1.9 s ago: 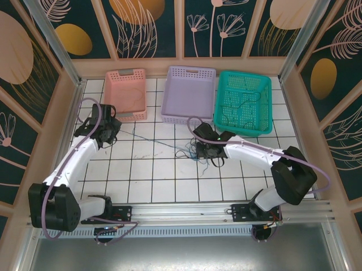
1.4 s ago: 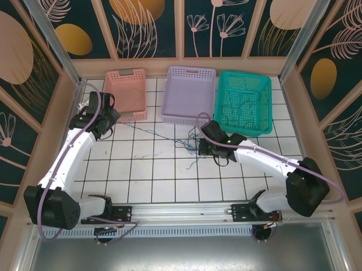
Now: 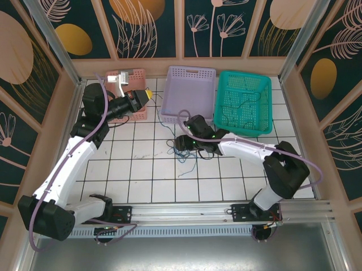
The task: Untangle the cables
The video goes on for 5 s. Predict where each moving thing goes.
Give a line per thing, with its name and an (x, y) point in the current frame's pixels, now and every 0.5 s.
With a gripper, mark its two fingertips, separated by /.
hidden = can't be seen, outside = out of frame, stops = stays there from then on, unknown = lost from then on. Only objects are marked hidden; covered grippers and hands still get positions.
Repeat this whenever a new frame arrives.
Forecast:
thin black cable: (173, 134) (172, 133) (168, 133) (165, 134) (167, 135) (171, 135) (170, 137) (169, 133) (172, 125) (177, 118) (176, 98)
black cable: (180, 147) (179, 147) (185, 144) (192, 144) (206, 144) (223, 147) (223, 155) (215, 156) (215, 156) (215, 156) (186, 144)
blue cable: (173, 135) (173, 136) (185, 143) (199, 150) (216, 146) (230, 145) (230, 151) (223, 154) (223, 155) (223, 155) (193, 145)
blue cable: (184, 152) (183, 152) (191, 152) (201, 154) (217, 150) (233, 146) (235, 152) (229, 157) (230, 158) (230, 158) (201, 148)
blue cable: (191, 159) (189, 158) (195, 158) (203, 158) (221, 147) (240, 142) (242, 151) (236, 159) (237, 161) (238, 161) (212, 149)
robot's left gripper: (150, 93)/(150, 93) (150, 92)/(150, 92) (124, 94)/(125, 93) (104, 108)/(105, 108) (100, 119)/(101, 119) (88, 122)/(88, 122) (81, 102)/(81, 102) (120, 57)/(120, 57) (142, 52)/(142, 52) (139, 52)/(142, 52) (116, 84)/(129, 76)
robot's right gripper: (178, 144)/(189, 142) (177, 143)/(178, 143) (193, 149)/(193, 149) (221, 148)/(221, 148) (241, 135)/(241, 135) (271, 134)/(271, 134) (266, 145)/(266, 145) (236, 141)/(247, 147) (176, 126)/(190, 122) (167, 110)/(168, 110) (172, 79)/(173, 79)

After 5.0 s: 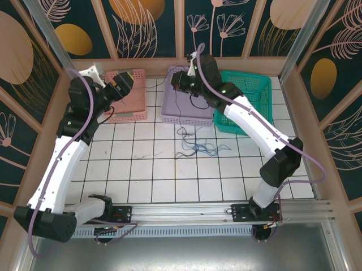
thin black cable: (176, 98) (169, 85) (170, 78) (178, 83) (195, 89) (204, 92) (205, 98) (203, 103) (205, 105) (208, 105) (212, 105)
black cable: (186, 144) (173, 139) stops
blue cable: (193, 145) (180, 138) stops
blue cable: (201, 148) (187, 144) stops
blue cable: (212, 149) (199, 146) stops
robot's left gripper: (116, 83)/(129, 76) (133, 119)/(141, 111) (147, 116)/(152, 109) (146, 103)/(151, 96) (161, 94)/(164, 83) (183, 106)/(182, 88) (195, 103)/(192, 85) (202, 108)/(200, 89) (196, 98)/(196, 98) (201, 51)/(201, 50) (210, 51)/(210, 51)
robot's right gripper: (172, 79)/(172, 80) (174, 55)/(174, 55) (173, 59)/(173, 59) (184, 61)/(184, 61) (198, 60)/(198, 60) (207, 65)/(208, 65) (207, 76)/(207, 76) (204, 82)/(205, 82) (206, 95)/(206, 95) (203, 112)/(206, 114) (212, 91)/(220, 92)

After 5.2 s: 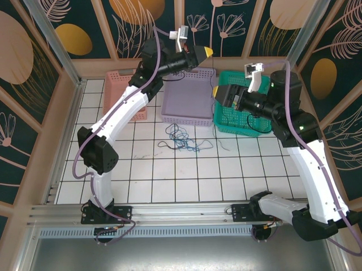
thin black cable: (213, 105) (213, 101) (221, 98) (244, 76) (249, 82) (241, 104) (239, 109) (239, 109) (239, 109) (239, 107) (242, 108)
robot's left gripper: (210, 51)/(210, 51) (216, 53)/(216, 53) (206, 53)/(216, 48) (176, 66)/(191, 57) (169, 100)/(184, 92) (170, 101)/(184, 93) (171, 109)/(184, 102) (171, 124)/(183, 119) stops
robot's right gripper: (215, 90)/(225, 91) (209, 70)/(220, 70) (226, 61)/(226, 61) (267, 16)/(267, 16) (280, 19)/(280, 19) (256, 75)/(262, 80) (245, 99)/(252, 104) (232, 141)/(241, 145) (236, 135)/(239, 136) (240, 126)/(240, 126) (254, 105)/(254, 105)

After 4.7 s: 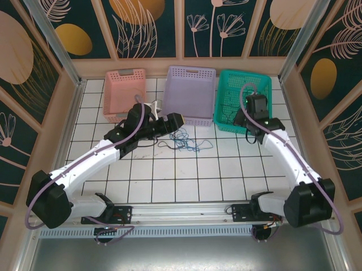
black cable: (173, 139) (173, 139) (173, 139) (173, 139) (173, 139) (173, 139) (180, 139) (195, 139) (197, 141) (185, 144) (183, 144)
blue cable: (180, 138) (180, 138) (180, 138) (180, 138) (180, 138) (180, 138) (188, 137) (199, 133) (197, 133) (184, 138) (181, 139)
blue cable: (187, 144) (187, 144) (187, 144) (187, 144) (187, 144) (187, 144) (192, 142) (202, 138) (199, 140) (187, 145) (184, 145)
blue cable: (199, 146) (199, 146) (199, 146) (199, 146) (199, 146) (199, 146) (203, 144) (209, 140) (206, 141) (196, 147) (193, 148)
robot's left gripper: (172, 125)/(183, 120) (172, 125)/(184, 120) (161, 140)/(173, 133) (154, 152)/(164, 144) (159, 146)/(168, 138) (160, 146)/(167, 140) (154, 146)/(154, 146) (146, 147)/(147, 146) (164, 120)/(171, 111) (177, 120)/(180, 107) (179, 125)/(182, 113)
robot's right gripper: (242, 116)/(243, 116) (258, 99)/(258, 99) (246, 102)/(256, 106) (191, 141)/(200, 139) (189, 142)/(196, 139) (192, 145)/(197, 143) (200, 136)/(200, 136) (223, 119)/(223, 119) (195, 123)/(195, 123) (184, 129)/(184, 129) (180, 126)/(180, 126)

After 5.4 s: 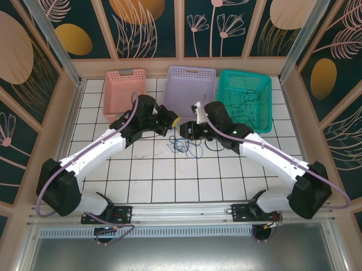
blue cable: (178, 141) (175, 138) (174, 135) (171, 125) (170, 120) (172, 126) (173, 128) (175, 119) (184, 91) (190, 81) (186, 97)
blue cable: (190, 149) (183, 150) (186, 152) (189, 154) stops
robot's left gripper: (178, 119)/(178, 118) (182, 117)/(183, 117) (185, 118)/(186, 117) (174, 80)/(175, 79) (176, 93)/(176, 93) (180, 105)/(180, 105) (180, 109)/(180, 109) (178, 118)/(178, 118) (179, 117)/(186, 113) (157, 116)/(168, 109) (151, 125)/(161, 118)
robot's right gripper: (179, 130)/(184, 130) (191, 133)/(199, 138) (177, 130)/(184, 136) (186, 139)/(192, 143) (194, 127)/(201, 133) (194, 111)/(195, 126) (177, 105)/(175, 121) (191, 88)/(191, 88) (191, 49)/(191, 49) (191, 38)/(191, 38) (184, 70)/(190, 77)

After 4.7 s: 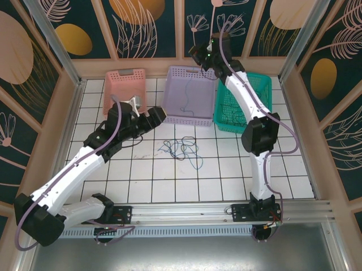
black cable: (180, 148) (180, 148) (180, 148) (180, 148) (180, 148) (180, 148) (183, 147) (186, 147) (187, 152) (187, 155) (187, 155)
blue cable: (188, 93) (185, 100) stops
blue cable: (178, 147) (178, 147) (178, 147) (178, 147) (178, 147) (177, 147) (179, 145) (185, 139) (191, 124) (195, 108) (196, 93)
blue cable: (192, 155) (192, 155) (192, 155) (192, 155) (192, 155) (192, 155) (194, 156) (199, 156) (205, 157) (208, 158) (208, 158)
robot's left gripper: (154, 120)/(165, 113) (151, 131)/(160, 123) (154, 153)/(163, 143) (155, 147)/(164, 138) (155, 143)/(163, 135) (155, 143)/(163, 135) (157, 142)/(165, 133) (170, 119)/(175, 113) (176, 134)/(185, 125) (182, 138)/(191, 130) (171, 127)/(178, 120)
robot's right gripper: (191, 52)/(191, 52) (186, 77)/(194, 85) (190, 105)/(199, 109) (194, 156)/(205, 154) (194, 147)/(201, 148) (198, 147)/(198, 147) (197, 127)/(197, 127) (202, 114)/(202, 114) (202, 105)/(202, 105) (202, 94)/(202, 95) (206, 85)/(206, 85)

